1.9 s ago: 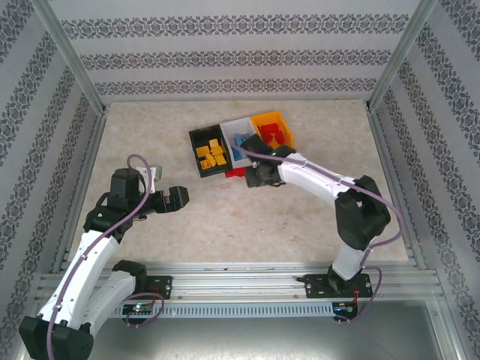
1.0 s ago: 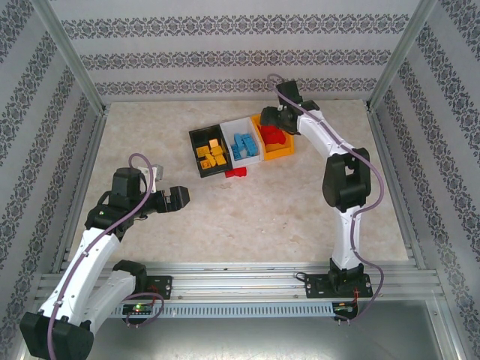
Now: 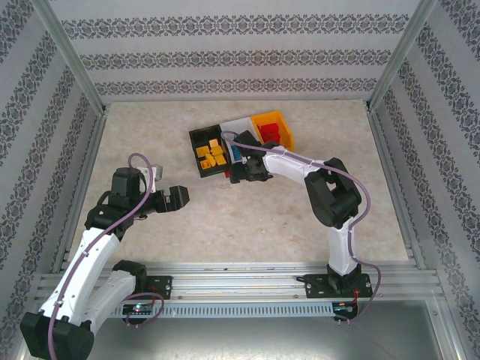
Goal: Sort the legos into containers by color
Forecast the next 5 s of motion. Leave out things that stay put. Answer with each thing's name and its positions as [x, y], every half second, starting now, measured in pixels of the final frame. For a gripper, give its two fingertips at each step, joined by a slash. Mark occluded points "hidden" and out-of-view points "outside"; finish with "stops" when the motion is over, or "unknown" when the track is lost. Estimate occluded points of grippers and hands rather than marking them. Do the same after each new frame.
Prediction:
red lego brick: hidden [240, 172] [240, 172] hidden hidden [275, 133] hidden hidden [275, 136] stops
robot's right gripper: [236, 178]/[254, 176] [235, 172]/[251, 171] [238, 171]/[248, 170] [249, 177]/[259, 177] [272, 145]/[282, 147] [271, 121]/[284, 124] [264, 130]/[282, 133] [224, 174]/[243, 171] [224, 175]/[242, 172] [227, 174]/[244, 171] [228, 174]/[242, 172]

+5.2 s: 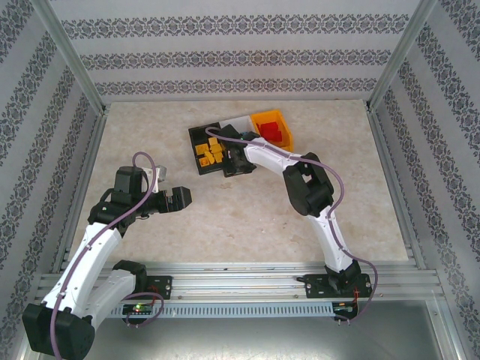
black bin of yellow bricks: [209, 148] [211, 161] [212, 173] [204, 168] [196, 164] [198, 175] [197, 180] [195, 180] stops
white bin of blue bricks: [241, 141] [242, 149] [242, 157] [233, 154] [224, 150] [225, 157] stops
orange bin of red bricks: [272, 133] [272, 139] [272, 145] [263, 141] [254, 137] [253, 141] [251, 144] stops
red lego brick: [270, 130] [269, 135] [267, 140] hidden hidden [247, 138] stops
red lego brick: [274, 134] [273, 139] [271, 144] hidden hidden [252, 139] [251, 141] [250, 142] [250, 142] [251, 140] hidden
small red lego brick: hidden hidden hidden hidden [222, 181] [227, 192] [226, 197] [224, 198] hidden hidden hidden
robot's left gripper: [169, 199]/[191, 196] [169, 199]/[191, 196] [169, 199]/[191, 196] [169, 199]/[191, 196] [170, 199]/[191, 196] [170, 199]/[191, 196] [172, 205]/[189, 198] [186, 199]/[191, 196] [187, 195]/[189, 194] [187, 190]/[188, 189] [185, 195]/[191, 192]
robot's right gripper: [230, 173]/[240, 171] [231, 178]/[238, 176] [235, 196]/[246, 194] [229, 189]/[239, 187] [220, 181]/[226, 180] [226, 195]/[231, 194] [225, 198]/[231, 197] [220, 201]/[225, 199] [222, 202]/[227, 200] [236, 217]/[241, 213] [256, 164]/[264, 163]

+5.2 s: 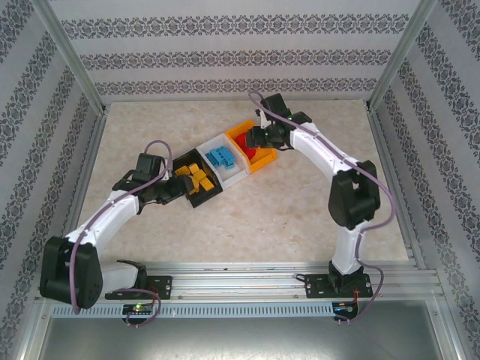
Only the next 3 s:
robot's left gripper: [179, 193]/[192, 187] [149, 178]/[173, 169] [131, 181]/[158, 174] [135, 175]/[162, 173] [146, 169]/[171, 171] [141, 167]/[167, 166] [144, 165]/[169, 166]
robot's right gripper: [250, 142]/[263, 142] [291, 145]/[312, 149] [311, 162]/[333, 162] stops

